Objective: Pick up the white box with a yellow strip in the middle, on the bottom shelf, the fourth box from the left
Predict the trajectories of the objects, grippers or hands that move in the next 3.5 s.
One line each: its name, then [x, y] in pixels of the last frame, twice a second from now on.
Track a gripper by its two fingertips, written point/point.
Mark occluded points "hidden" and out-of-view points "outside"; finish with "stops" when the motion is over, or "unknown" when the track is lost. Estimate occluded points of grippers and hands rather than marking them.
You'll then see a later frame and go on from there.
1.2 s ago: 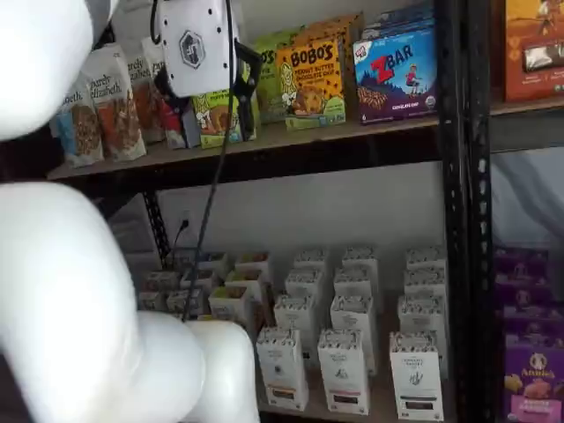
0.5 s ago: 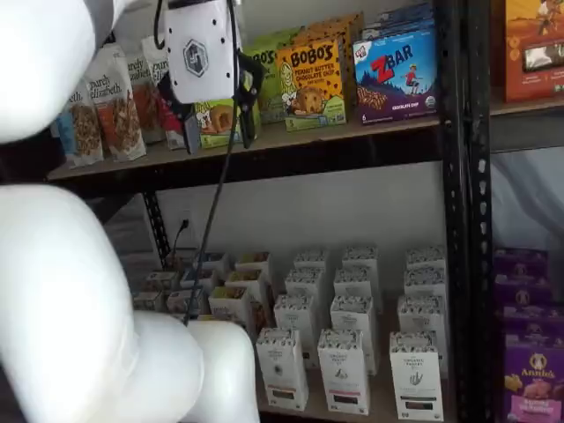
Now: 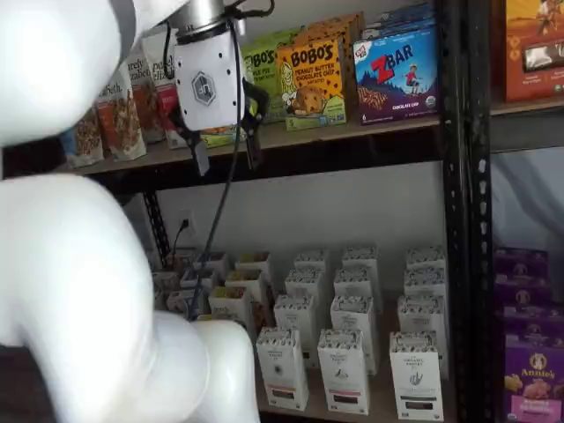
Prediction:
gripper: [206, 166]/[254, 160] [213, 194]/[257, 189] [209, 212]/[249, 210] [208, 239]/[246, 239] [220, 268]/[256, 269] [229, 289]/[263, 290] [233, 305]/[266, 305] [235, 318]/[267, 319]

